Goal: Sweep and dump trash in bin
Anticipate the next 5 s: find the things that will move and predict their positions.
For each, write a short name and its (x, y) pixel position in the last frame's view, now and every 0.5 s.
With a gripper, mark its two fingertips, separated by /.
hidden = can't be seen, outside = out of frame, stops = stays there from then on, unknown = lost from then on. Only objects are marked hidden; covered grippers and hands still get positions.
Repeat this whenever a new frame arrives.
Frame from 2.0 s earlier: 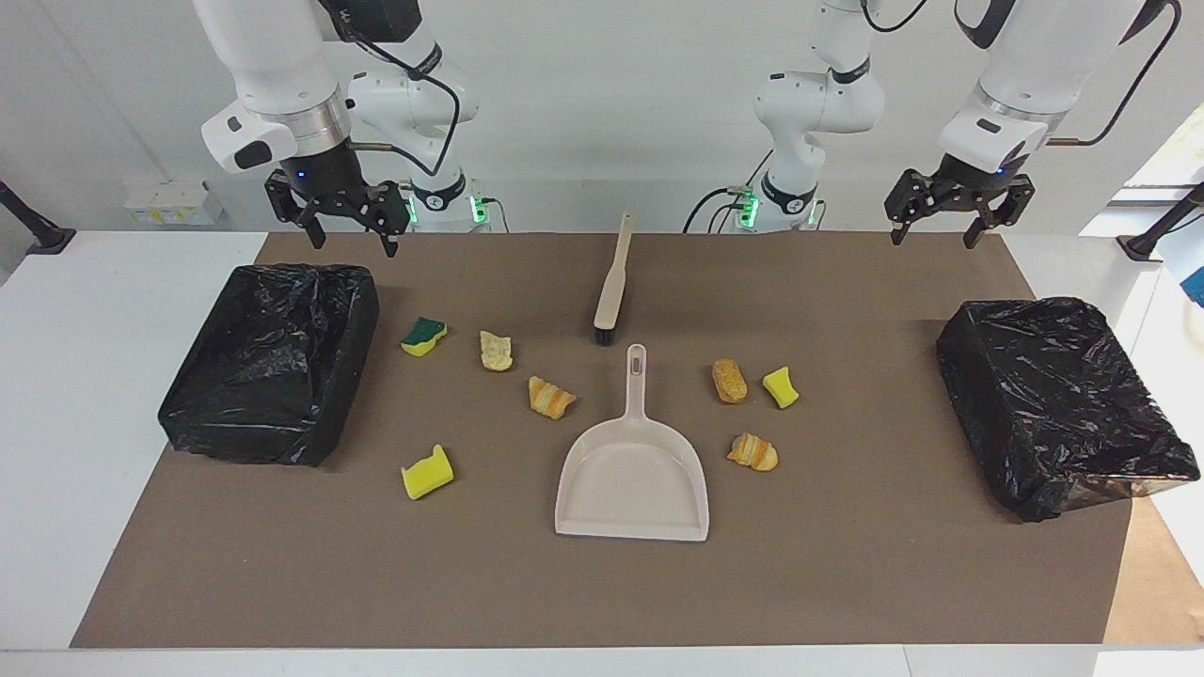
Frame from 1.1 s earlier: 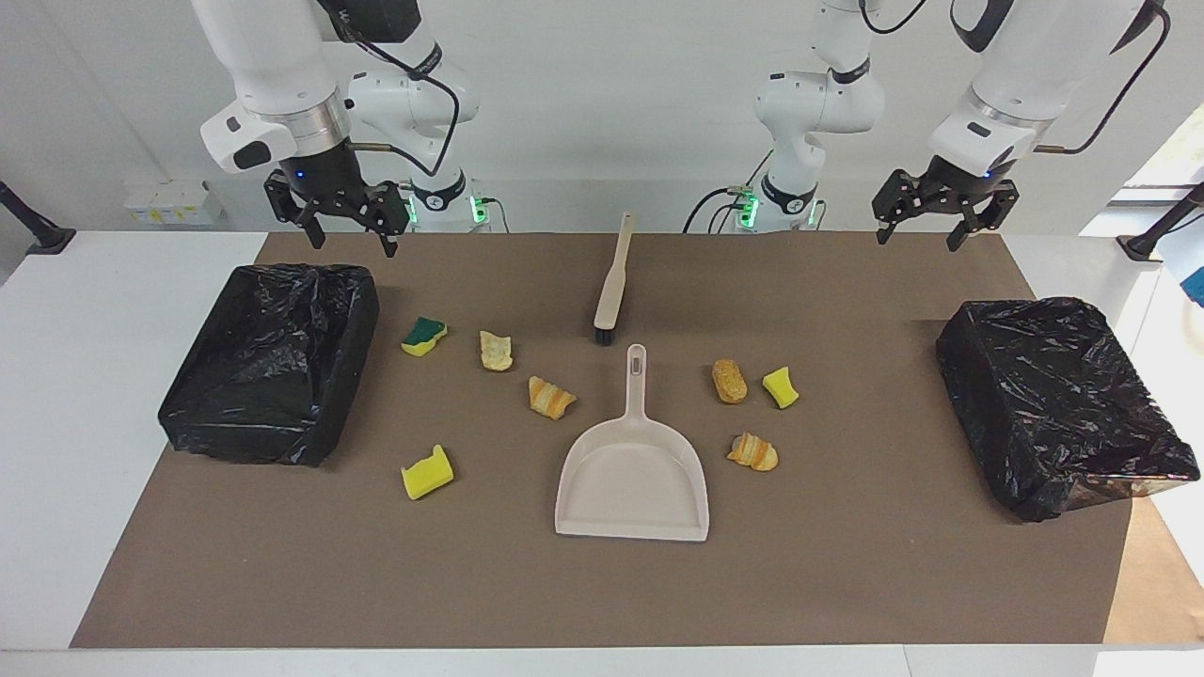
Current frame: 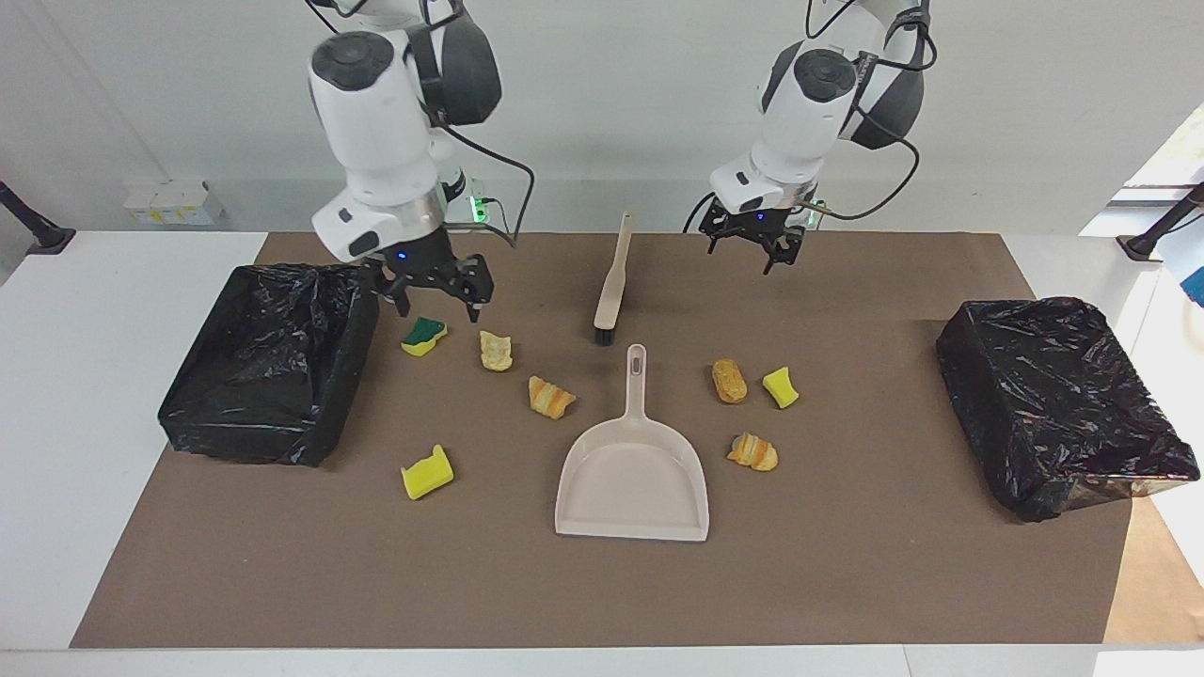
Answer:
beige hand brush with black bristles: (613, 286) (613, 286) hidden (613, 286) hidden (674, 263) (713, 273) (770, 289) (817, 315) (847, 339) (822, 361)
robot's left gripper: (712, 252)/(763, 270) (629, 238)/(674, 251) (609, 234)/(650, 247) (618, 248)/(632, 253) (631, 248)/(642, 251) (660, 228)/(672, 230) (707, 220)/(721, 220) (752, 237)/(766, 236) (795, 264)/(808, 261) (820, 285)/(834, 283) (799, 314)/(812, 312)
robot's right gripper: (412, 314)/(476, 320) (527, 369)/(585, 377) (598, 388)/(651, 394) (615, 391)/(666, 395) (630, 397)/(648, 398) (630, 397)/(648, 398) (630, 397)/(648, 398) (628, 397)/(648, 398) (629, 396)/(647, 398) (616, 403)/(635, 402) (564, 381)/(581, 373)

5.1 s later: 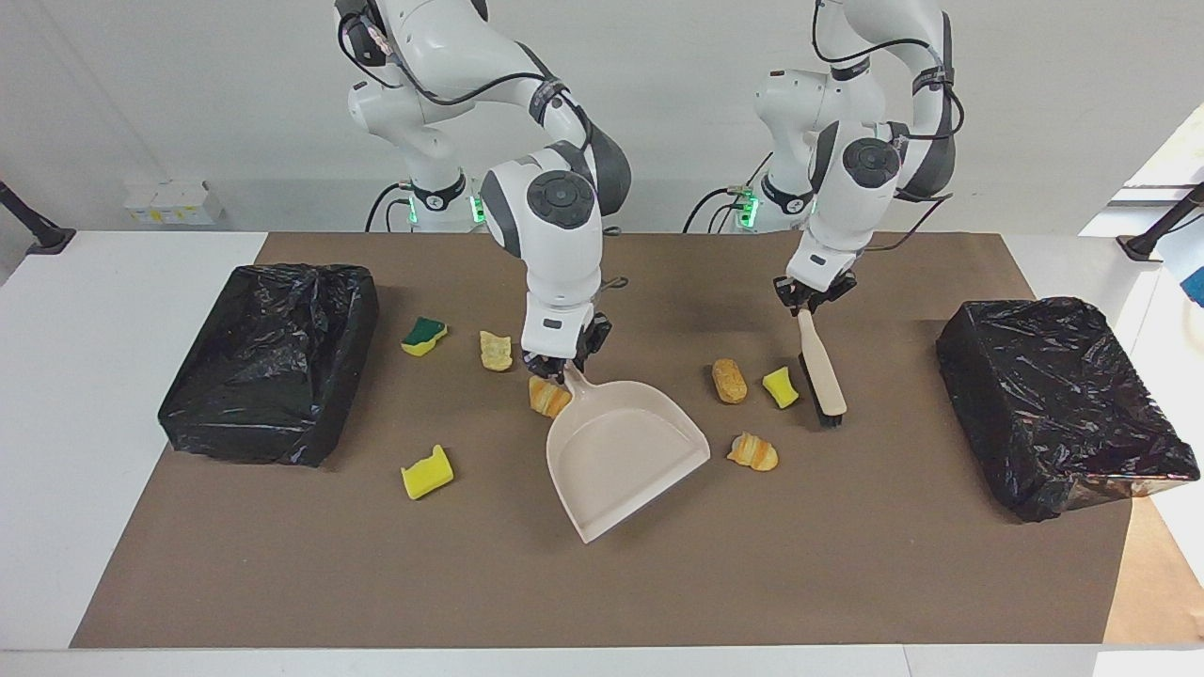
beige dustpan: (619, 448) (579, 423) (575, 416) (574, 414) (574, 414) (575, 417) (577, 419) (578, 422) stops
beige hand brush with black bristles: (818, 365) (810, 375) (822, 378) (799, 381) (744, 385) (678, 382) (655, 383) (743, 419) (765, 433) (652, 383) (653, 378)
golden oval bread roll: (728, 380) (728, 380) (728, 380) (728, 380) (687, 387) (643, 410) (620, 431) (615, 439) (615, 444) (605, 446) (598, 453)
small yellow sponge piece: (781, 387) (781, 387) (781, 387) (770, 387) (719, 390) (657, 393) (615, 397) (609, 402) (612, 406) (615, 408) (598, 395)
striped croissant piece: (752, 451) (752, 451) (752, 451) (752, 451) (733, 460) (717, 469) (715, 470) (715, 470) (713, 470) (654, 459) (645, 459)
robot's left gripper: (795, 314)/(808, 312) (784, 324)/(797, 322) (800, 328)/(813, 326) (772, 334)/(784, 332) (726, 339)/(739, 338) (654, 332)/(666, 330) (605, 329)/(618, 328) (705, 364)/(718, 361) (745, 376)/(759, 375) (651, 333)/(664, 335) (651, 323)/(665, 325)
robot's right gripper: (558, 380)/(574, 371) (504, 387)/(513, 372) (502, 414)/(502, 397) (506, 421)/(504, 404) (505, 422)/(503, 406) (506, 422)/(505, 405) stops

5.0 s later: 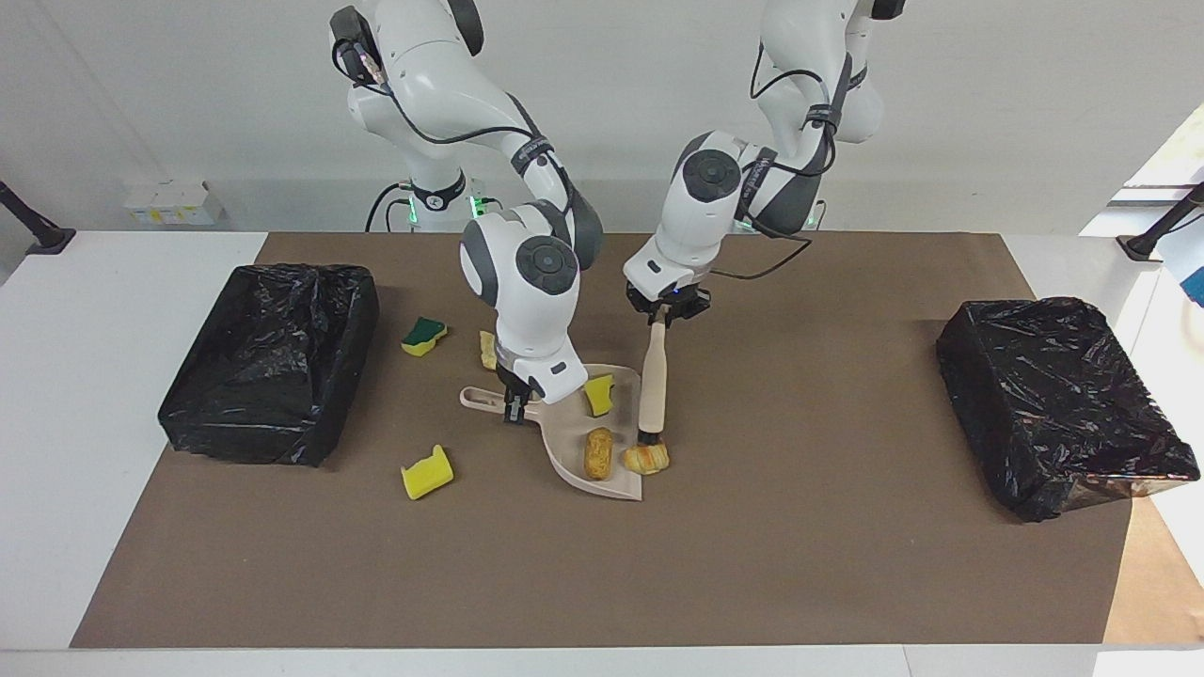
beige dustpan: (578, 429) (575, 432) (569, 436) (547, 437) (521, 438) (421, 397) (317, 359) (244, 330) (221, 322) (229, 318) (217, 311)
beige hand brush with black bristles: (653, 378) (687, 410) (642, 390) (662, 373) (702, 360) (681, 320) (649, 291) (638, 284) stops
golden oval bread roll: (598, 453) (594, 456) (584, 461) (546, 463) (502, 464) (394, 425) (286, 386) (214, 352) (192, 345) (247, 364) (296, 380)
small yellow sponge piece: (598, 395) (598, 396) (595, 400) (574, 401) (549, 401) (454, 361) (352, 323) (280, 294) (257, 287) (277, 293) (273, 293)
striped croissant piece: (645, 459) (647, 459) (617, 454) (577, 449) (537, 445) (433, 405) (328, 366) (257, 335) (234, 330) (270, 340) (311, 353)
robot's left gripper: (651, 323)/(664, 325) (703, 361)/(717, 363) (639, 334)/(653, 337) (618, 309)/(631, 313) (692, 305)/(706, 305) (665, 266)/(679, 266) (625, 236)/(638, 235) (619, 245)/(635, 245) (628, 270)/(671, 265) (692, 311)/(743, 308) (789, 299)/(846, 304)
robot's right gripper: (511, 419)/(514, 403) (510, 419)/(513, 403) (496, 421)/(501, 404) (498, 423)/(503, 406) (451, 423)/(458, 406) (334, 377)/(344, 361) (219, 338)/(231, 322) (155, 302)/(167, 287) (123, 290)/(135, 274) (140, 277)/(153, 262) (131, 267)/(144, 252)

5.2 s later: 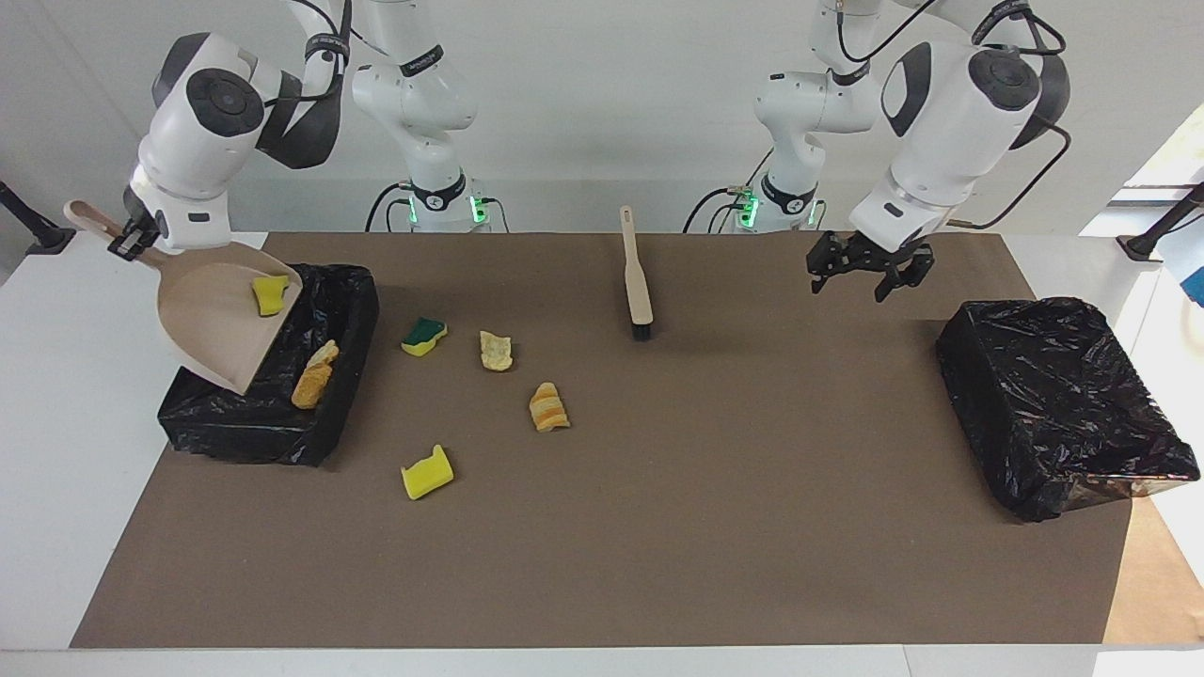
beige dustpan: (213, 308) (204, 298) (197, 295) (192, 292) (213, 303) (283, 349) (382, 390) (496, 448) (572, 472) (622, 480) (651, 477)
small yellow sponge piece: (271, 293) (270, 287) (270, 291) (275, 348) (275, 348) hidden (275, 348) stops
robot's left gripper: (815, 290)/(874, 297) (892, 255)/(952, 259) (906, 262)/(969, 265) stops
robot's right gripper: (125, 257)/(138, 243) (114, 245)/(127, 230) (107, 243)/(119, 228) (101, 242)/(111, 226) (112, 250)/(125, 235) (191, 280)/(212, 270) (324, 314)/(346, 308) (467, 366)/(488, 364) (567, 388)/(587, 389) (616, 408)/(635, 409) (641, 407)/(659, 407)

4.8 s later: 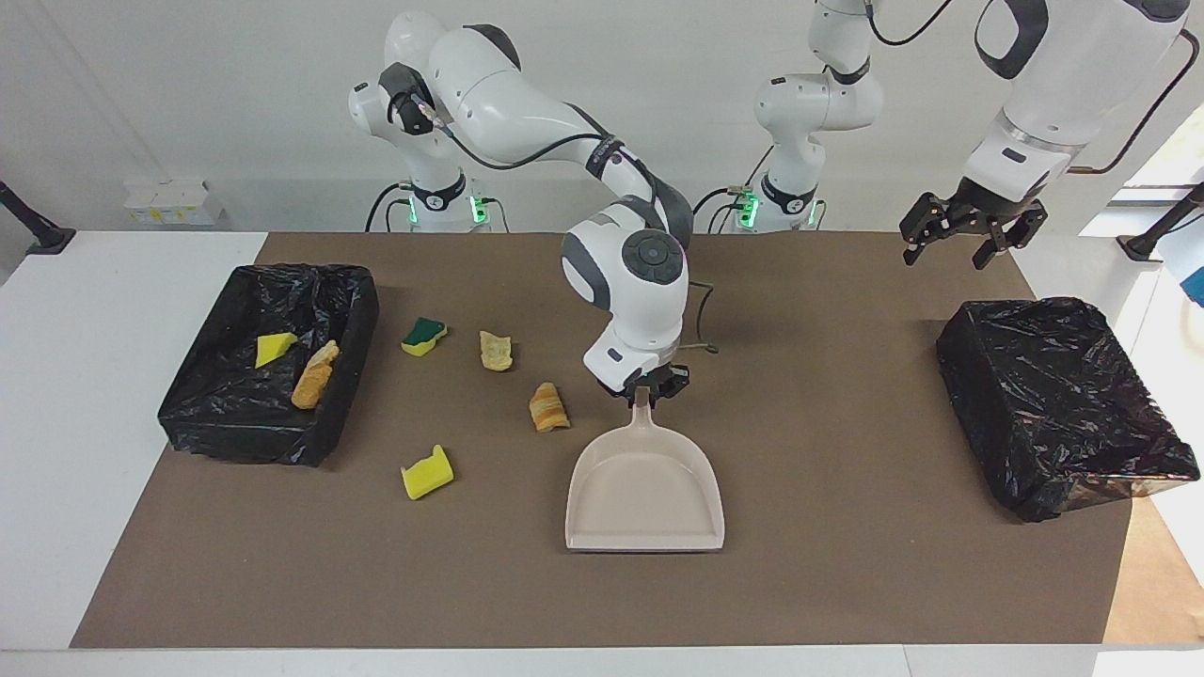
beige dustpan: (643, 478) (659, 476) (661, 475) (662, 474) (662, 474) (662, 474) (662, 474) (657, 474) (646, 475) (664, 482) (717, 474)
beige hand brush with black bristles: hidden hidden hidden hidden (638, 284) (638, 284) (638, 284) (629, 286) (609, 291) (550, 301) (485, 312)
robot's left gripper: (912, 260)/(976, 263) (914, 254)/(979, 257) (916, 254)/(981, 256) (889, 283)/(952, 289) (826, 339)/(887, 350) (732, 377)/(790, 392) (651, 373)/(706, 386) (626, 384)/(678, 394) (634, 392)/(670, 396) (657, 397)/(675, 401) (727, 381)/(747, 386)
robot's right gripper: (631, 405)/(649, 405) (644, 405)/(662, 405) (641, 403)/(669, 403) (632, 365)/(671, 364) (621, 279)/(657, 278) (616, 268)/(644, 266) (615, 255)/(642, 255) (620, 246)/(632, 247) (618, 248)/(630, 249) (555, 250)/(567, 252) (484, 263)/(498, 265)

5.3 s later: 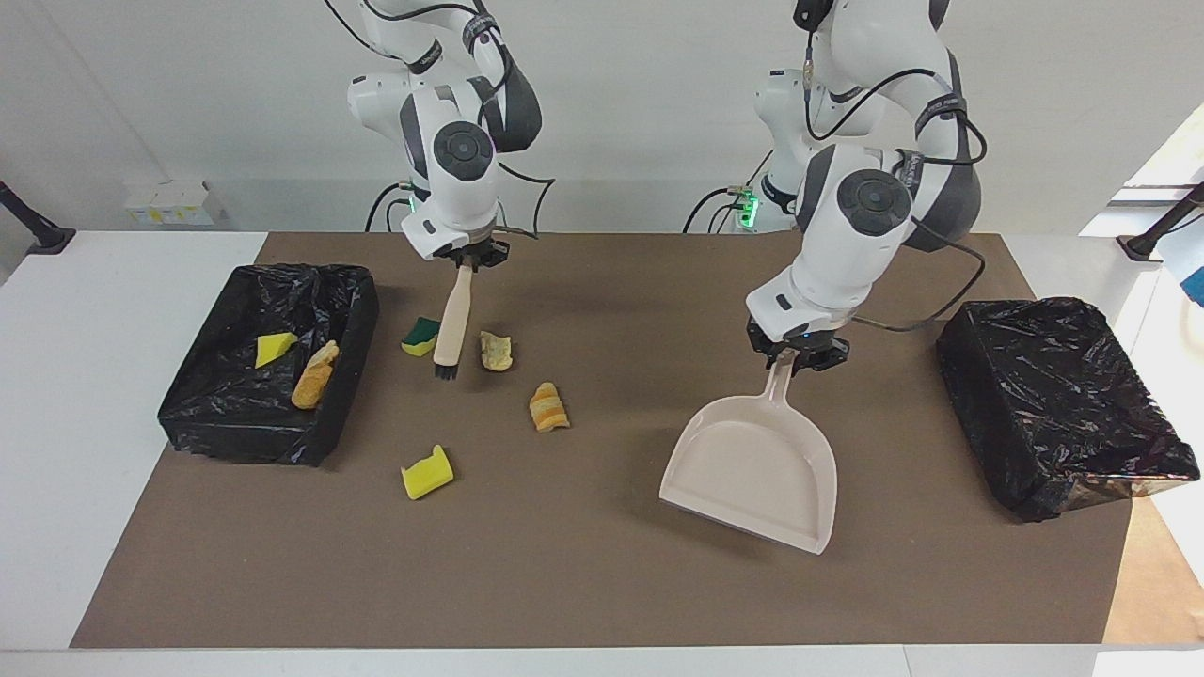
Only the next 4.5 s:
beige dustpan: (754, 463) (756, 417) (744, 392) (725, 386) (708, 393) (690, 397) (681, 397) (679, 396) (674, 400) (672, 404)
beige hand brush with black bristles: (453, 318) (426, 308) (420, 302) (437, 321) (492, 349) (507, 361) (499, 365) (549, 364) (620, 335) (638, 309)
striped croissant piece: (547, 408) (547, 408) (547, 408) (547, 408) (552, 410) (555, 412) (555, 412) (577, 409) hidden hidden
pale yellow bread chunk: (495, 350) (495, 350) (495, 350) (495, 350) (529, 364) (554, 374) (553, 374) (574, 371) (611, 380) (623, 391)
green and yellow sponge piece: (423, 337) (423, 337) (425, 338) (442, 344) (501, 372) (520, 385) (514, 387) (550, 390) (582, 377) (589, 370)
robot's left gripper: (771, 365)/(791, 372) (813, 338)/(829, 351) (821, 342)/(832, 358) (801, 347)/(809, 363) (792, 351)/(799, 366) (762, 360)/(770, 375) (749, 357)/(757, 372) (748, 357)/(755, 372) (742, 364)/(749, 378) (738, 369)/(745, 383)
robot's right gripper: (461, 265)/(474, 268) (435, 254)/(449, 258) (421, 251)/(434, 254) (443, 274)/(456, 277) (514, 308)/(527, 309) (516, 299)/(530, 301) (494, 315)/(507, 315) (544, 313)/(558, 312) (611, 282)/(624, 279) (636, 262)/(649, 258)

